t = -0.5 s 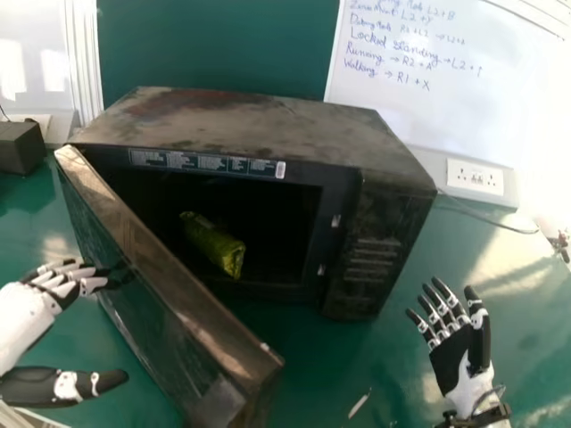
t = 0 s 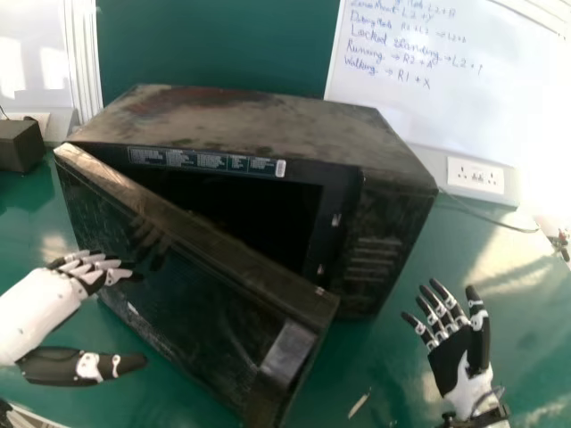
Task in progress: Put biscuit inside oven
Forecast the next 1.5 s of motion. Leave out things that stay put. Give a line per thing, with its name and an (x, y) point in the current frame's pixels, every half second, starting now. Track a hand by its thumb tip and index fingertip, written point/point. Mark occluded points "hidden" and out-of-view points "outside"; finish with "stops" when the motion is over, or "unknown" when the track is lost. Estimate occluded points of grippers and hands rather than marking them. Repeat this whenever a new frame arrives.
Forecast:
black microwave door: (194, 281) (203, 259) (205, 247) (206, 235)
left robot hand: (146, 360)/(143, 277) (161, 342)/(163, 261) (176, 327)/(178, 253) (191, 311)/(193, 245)

